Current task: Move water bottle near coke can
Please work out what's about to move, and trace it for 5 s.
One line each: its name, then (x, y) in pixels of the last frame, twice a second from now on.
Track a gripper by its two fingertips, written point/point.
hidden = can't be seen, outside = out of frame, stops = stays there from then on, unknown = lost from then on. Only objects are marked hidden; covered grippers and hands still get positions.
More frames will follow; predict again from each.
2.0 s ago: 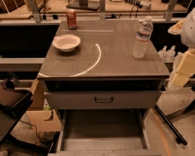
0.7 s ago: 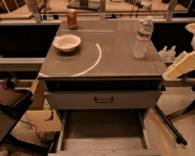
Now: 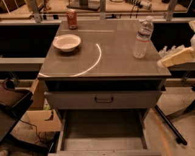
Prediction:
robot gripper: (159, 64)/(190, 23) (153, 58)/(185, 22) (150, 58)/(182, 24) (146, 54)/(178, 28) (143, 51)/(175, 32) (139, 50)/(169, 33) (137, 48)/(165, 33) (135, 46)/(163, 31) (135, 44)/(160, 31) (135, 40)/(154, 31) (137, 37)/(148, 32)

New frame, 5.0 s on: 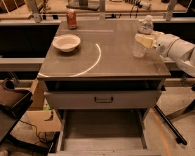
clear plastic water bottle: (143, 37) (142, 37) (142, 37) (139, 27) (126, 14) (107, 11) (92, 13) (92, 14) (93, 16) (91, 17) (90, 17)
robot gripper: (137, 37)/(148, 32) (137, 36)/(147, 31) (136, 36)/(147, 31) (133, 26)/(143, 21) (120, 14)/(130, 8) (101, 11)/(110, 5) (86, 13)/(95, 8) (87, 14)/(95, 9) (88, 16)/(96, 11) (86, 16)/(94, 12) (84, 17)/(92, 13)

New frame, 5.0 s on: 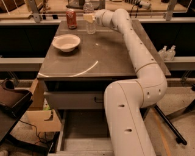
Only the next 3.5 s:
clear plastic water bottle: (90, 17) (89, 16) (89, 15) (87, 17) (87, 17) (87, 17) (87, 17) (85, 17)
robot gripper: (84, 17)/(92, 13) (84, 16)/(91, 12) (83, 14)/(91, 11) (82, 16)/(89, 12) (81, 16)/(89, 13) (81, 16)/(89, 13) (81, 16)/(89, 12) (77, 19)/(91, 13)

